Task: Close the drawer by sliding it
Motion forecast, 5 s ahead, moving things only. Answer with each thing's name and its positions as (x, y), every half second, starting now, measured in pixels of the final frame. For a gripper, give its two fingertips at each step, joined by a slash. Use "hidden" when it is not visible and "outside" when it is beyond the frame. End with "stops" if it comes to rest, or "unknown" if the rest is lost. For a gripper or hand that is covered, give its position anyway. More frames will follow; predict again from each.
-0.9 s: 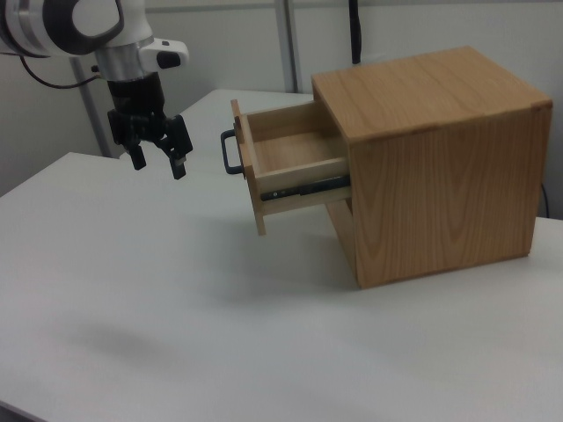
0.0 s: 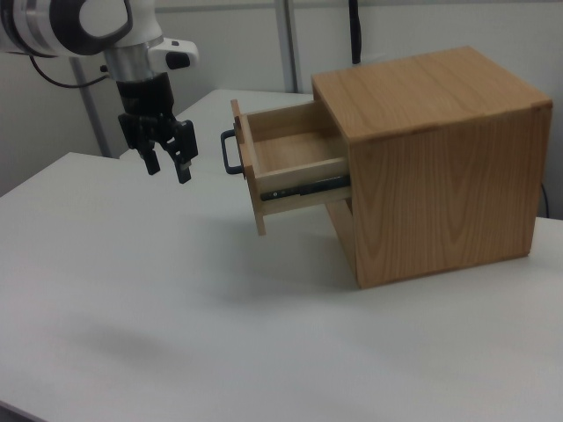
wooden drawer with black handle: (293, 161) (293, 161) (293, 161) (293, 161) (294, 161) (297, 160) (319, 157) (355, 150) (364, 149) (372, 147) (377, 146)
gripper: (185, 180)/(156, 172) (172, 186)/(170, 186) (176, 183)/(176, 183) (181, 176)/(181, 176) (198, 173)/(198, 173) (217, 166)/(217, 166) (248, 167)/(248, 167) (298, 162)/(298, 162) (324, 160)/(324, 160) (320, 156)/(320, 156) (252, 160)/(252, 160)

